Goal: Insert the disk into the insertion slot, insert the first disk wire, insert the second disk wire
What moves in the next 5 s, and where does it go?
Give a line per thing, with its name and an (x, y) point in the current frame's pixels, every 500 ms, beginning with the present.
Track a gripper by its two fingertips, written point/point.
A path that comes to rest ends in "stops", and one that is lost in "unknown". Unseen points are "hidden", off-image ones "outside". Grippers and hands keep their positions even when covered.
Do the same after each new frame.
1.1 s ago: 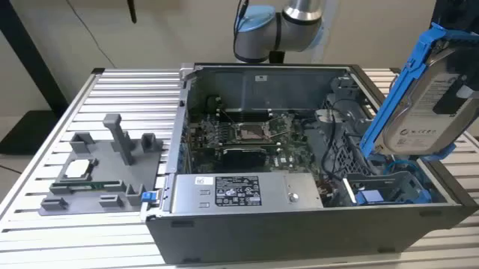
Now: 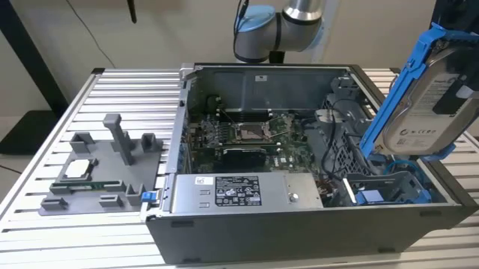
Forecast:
hard disk in blue caddy: (429, 97) (427, 99) (425, 101) (424, 103) (422, 105) (420, 109) (418, 113) (416, 117) (414, 121) (411, 125) (408, 130)
gripper: (434, 103)/(434, 103) (434, 104)/(434, 104) (434, 106)/(434, 106) (433, 107)/(433, 107) (429, 109)/(429, 109) (426, 114)/(426, 114) (425, 118)/(425, 118) (426, 121)/(426, 121) (425, 125)/(425, 125) (423, 129)/(423, 129) (420, 134)/(420, 134)

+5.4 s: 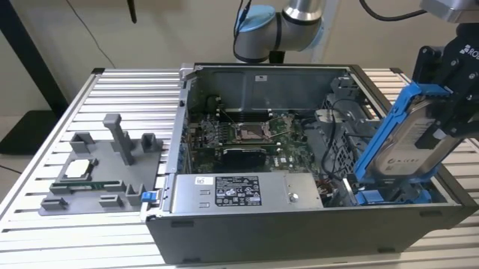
hard disk in blue caddy: (406, 134) (404, 137) (402, 139) (400, 142) (398, 145) (396, 146) (396, 148) (395, 149) (393, 151) (392, 152) (390, 154)
gripper: (418, 138)/(418, 138) (416, 141)/(416, 141) (413, 143)/(413, 143) (411, 145)/(411, 145) (409, 147)/(409, 147) (407, 149)/(407, 149) (407, 150)/(407, 150) (407, 151)/(407, 151) (405, 151)/(405, 151) (403, 151)/(403, 151) (400, 153)/(400, 153)

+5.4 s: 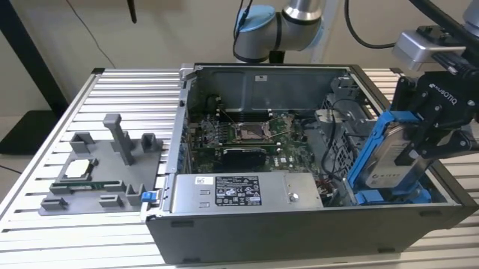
hard disk in blue caddy: (388, 155) (387, 159) (384, 169) (379, 185) (376, 197) stops
gripper: (397, 156)/(397, 156) (395, 159)/(395, 159) (393, 162)/(393, 162) (384, 135)/(415, 180) (385, 132)/(417, 178) (388, 127)/(421, 173) (390, 123)/(423, 169) (388, 121)/(421, 167) (383, 118)/(415, 162) (376, 117)/(406, 161) (376, 117)/(406, 161)

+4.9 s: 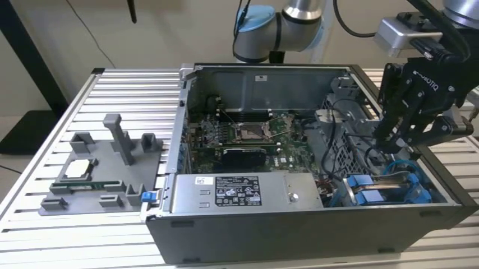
gripper: (375, 117)/(405, 161) (376, 116)/(406, 159) (372, 115)/(402, 157) (372, 115)/(403, 157) (372, 116)/(404, 157) (373, 122)/(397, 153) (382, 141)/(382, 141) stops

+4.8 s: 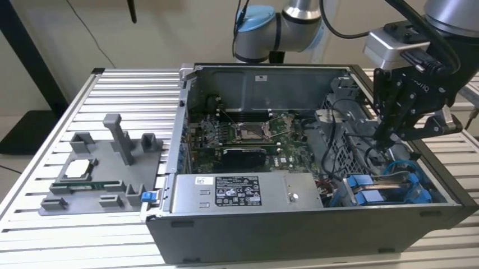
gripper: (382, 141)/(382, 141) (383, 141)/(383, 141) (380, 135)/(388, 145) (371, 116)/(406, 158) (371, 116)/(406, 158) (371, 116)/(406, 158) (371, 116)/(407, 158) (371, 116)/(407, 158) (384, 142)/(384, 142) stops

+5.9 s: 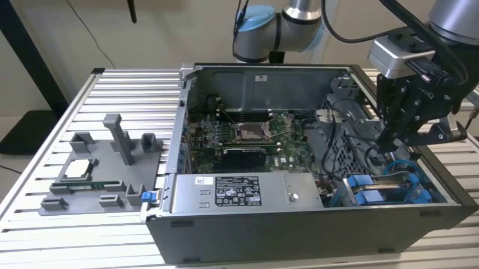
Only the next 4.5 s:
black disk wire: (364, 139) (366, 140) (368, 141) (370, 143) (372, 144) stops
gripper: (385, 146)/(385, 146) (387, 149)/(387, 149) (389, 151)/(389, 151) (391, 154)/(391, 154) (394, 156)/(394, 156) (395, 157)/(395, 157) (396, 157)/(396, 157) stops

